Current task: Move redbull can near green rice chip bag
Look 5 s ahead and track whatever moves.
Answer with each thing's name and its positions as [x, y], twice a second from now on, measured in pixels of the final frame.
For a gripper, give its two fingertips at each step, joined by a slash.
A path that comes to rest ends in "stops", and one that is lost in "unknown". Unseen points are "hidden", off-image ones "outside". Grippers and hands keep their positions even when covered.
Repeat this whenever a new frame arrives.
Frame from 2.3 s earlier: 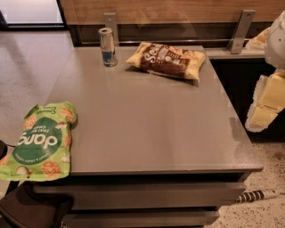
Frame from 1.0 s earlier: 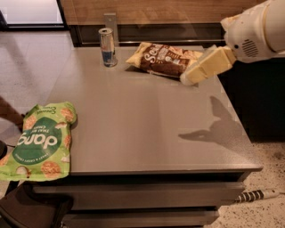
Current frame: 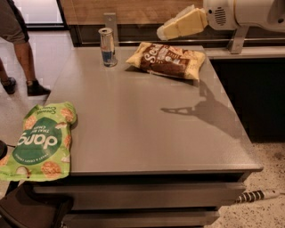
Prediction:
redbull can: [108, 47] [108, 47] [108, 47] [108, 47] [108, 47] [108, 47] [108, 47] [108, 47] [104, 47] [102, 48] [101, 49]
robot gripper: [161, 37]/[159, 31] [159, 31]/[157, 25] [147, 22]/[145, 17] [127, 21]/[126, 16] [110, 24]/[110, 20] [96, 35]/[104, 28] [90, 41]/[103, 31] [87, 44]/[105, 31] [91, 43]/[99, 36] stops

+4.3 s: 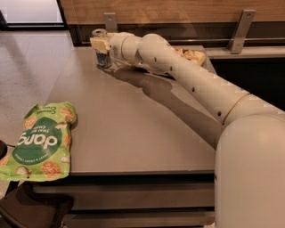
redbull can: [102, 48] [101, 48] [104, 40] [108, 30] [115, 24] [108, 42] [102, 60] [106, 84] [103, 92] [100, 99] [99, 106]
robot gripper: [91, 42]/[100, 37] [90, 43]/[99, 37] [92, 33]/[101, 27] [97, 21]/[106, 14] [103, 12]/[111, 5] [94, 31]/[103, 23] [85, 50]/[95, 41] [92, 78]/[105, 67] [86, 86]/[100, 74] [83, 92]/[97, 81] [82, 100]/[97, 88]

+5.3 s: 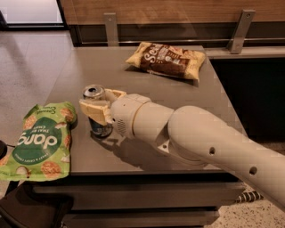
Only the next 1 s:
robot gripper: [81, 104]/[96, 92] [79, 105]/[98, 91] [74, 106]/[104, 89]

